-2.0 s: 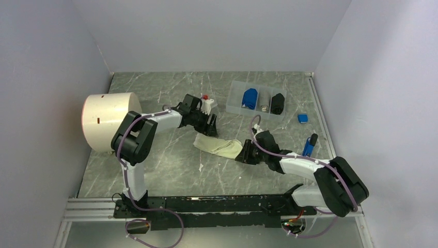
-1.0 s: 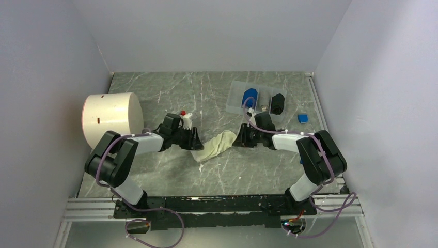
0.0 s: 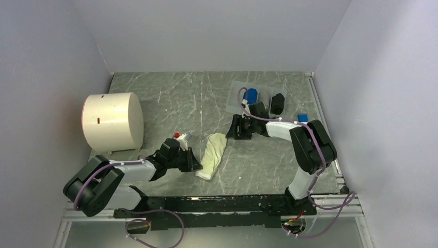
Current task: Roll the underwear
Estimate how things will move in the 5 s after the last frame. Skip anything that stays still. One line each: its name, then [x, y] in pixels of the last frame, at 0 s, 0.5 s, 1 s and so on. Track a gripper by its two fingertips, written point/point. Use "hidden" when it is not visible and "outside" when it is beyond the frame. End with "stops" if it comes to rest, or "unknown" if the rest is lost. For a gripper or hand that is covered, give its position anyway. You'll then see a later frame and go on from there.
robot's left gripper: [201, 168]/[202, 167] [200, 169]/[200, 169] [193, 170]/[200, 167] [189, 171]/[198, 168] [185, 176]/[194, 172] [183, 175]/[193, 172] [188, 177]/[196, 175] [190, 176]/[199, 174] [195, 175]/[202, 175] [199, 175]/[200, 175] [198, 177]/[199, 177]
robot's right gripper: [226, 137]/[234, 138] [223, 137]/[224, 137] [218, 132]/[227, 133] [216, 171]/[225, 172] [209, 178]/[217, 182] [205, 174]/[209, 177] [209, 176]/[212, 178] [209, 178]/[211, 178] [209, 178]/[211, 178] [204, 173]/[210, 175] [208, 168]/[215, 159]

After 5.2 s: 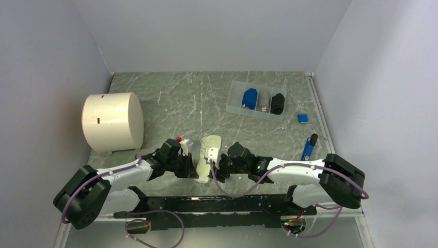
robot's left gripper: [197, 176]/[198, 177] [196, 176]/[197, 176] [196, 176]/[197, 176] [191, 174]/[198, 173] [186, 168]/[194, 165] [186, 166]/[194, 164] [185, 167]/[194, 166] [192, 170]/[194, 170] [199, 170]/[200, 170] stops
robot's right gripper: [208, 176]/[210, 164] [206, 188]/[203, 178] [206, 182]/[205, 180] [206, 180]/[206, 180] [204, 181]/[204, 180] [205, 173]/[205, 173] [207, 170]/[207, 170] [208, 167]/[208, 167] [208, 167]/[208, 167] [209, 168]/[211, 169] [213, 153]/[219, 149]

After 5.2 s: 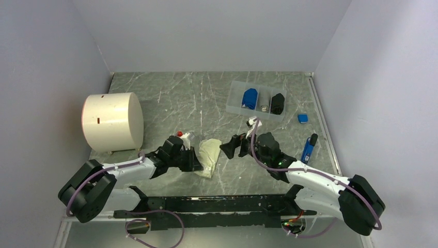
robot's left gripper: [202, 168]/[203, 168] [202, 168]/[204, 168] [203, 168]/[204, 168] [203, 168]/[204, 168] [198, 164]/[206, 164] [190, 168]/[199, 165] [195, 170]/[201, 166] [198, 168]/[199, 167] [196, 168]/[197, 167] [193, 170]/[197, 167] [189, 170]/[196, 164]
robot's right gripper: [220, 146]/[235, 139] [211, 171]/[216, 158] [203, 182]/[203, 171] [205, 178]/[205, 171] [206, 174]/[206, 173] [205, 173]/[206, 172] [205, 173]/[206, 172] [204, 178]/[207, 170] [205, 179]/[206, 168] [205, 173]/[205, 172] [205, 176]/[205, 176]

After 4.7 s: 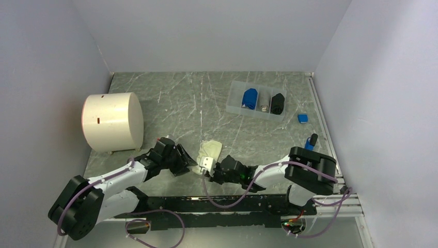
robot's left gripper: [189, 170]/[196, 164] [186, 168]/[194, 162] [186, 169]/[194, 164] [194, 165]/[200, 162] [194, 167]/[199, 164] [196, 165]/[200, 163] [197, 164]/[201, 163] stops
robot's right gripper: [205, 174]/[205, 173] [205, 174]/[206, 174] [208, 171]/[209, 171] [208, 170]/[208, 170] [208, 169]/[209, 169] [208, 169]/[209, 169] [208, 164]/[213, 162] [206, 171]/[210, 158] [208, 175]/[208, 166] [209, 173]/[211, 163] [209, 167]/[210, 167]

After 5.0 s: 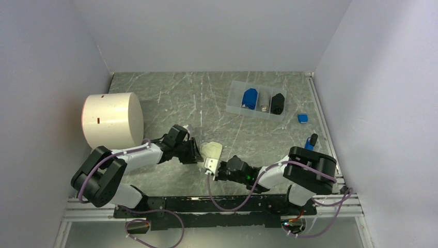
robot's left gripper: [197, 161]/[203, 160] [191, 157]/[200, 153] [189, 159]/[197, 157] [189, 166]/[197, 165] [190, 170]/[198, 168] [192, 167]/[201, 163] [195, 167]/[200, 164] [195, 166]/[200, 164] [194, 167]/[200, 164] [194, 163]/[204, 159] [196, 163]/[201, 161]
robot's right gripper: [209, 167]/[210, 167] [203, 174]/[203, 174] [202, 172]/[203, 171] [205, 170]/[205, 170] [205, 170]/[205, 170] [205, 170]/[206, 169] [204, 170]/[206, 169] [202, 168]/[208, 163] [205, 168]/[206, 168] [207, 167]/[208, 166] [202, 168]/[208, 163]

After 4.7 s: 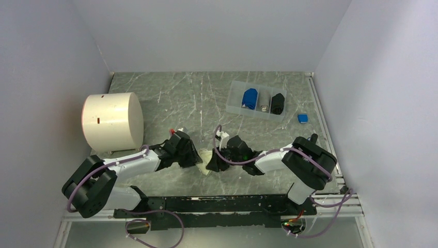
robot's left gripper: [196, 163]/[202, 160] [196, 163]/[201, 161] [196, 163]/[201, 161] [191, 164]/[204, 157] [194, 161]/[203, 156] [195, 159]/[200, 156] [195, 159]/[200, 156] [193, 159]/[202, 154] [195, 155]/[206, 150] [199, 155]/[207, 151] [199, 155]/[206, 152]
robot's right gripper: [206, 167]/[209, 166] [203, 169]/[210, 163] [199, 171]/[205, 165] [204, 166]/[205, 165] [205, 164]/[206, 163] [205, 163]/[209, 161] [199, 163]/[205, 158] [205, 163]/[206, 163] [211, 158]/[212, 158] [210, 157]/[214, 156] [206, 154]/[211, 150]

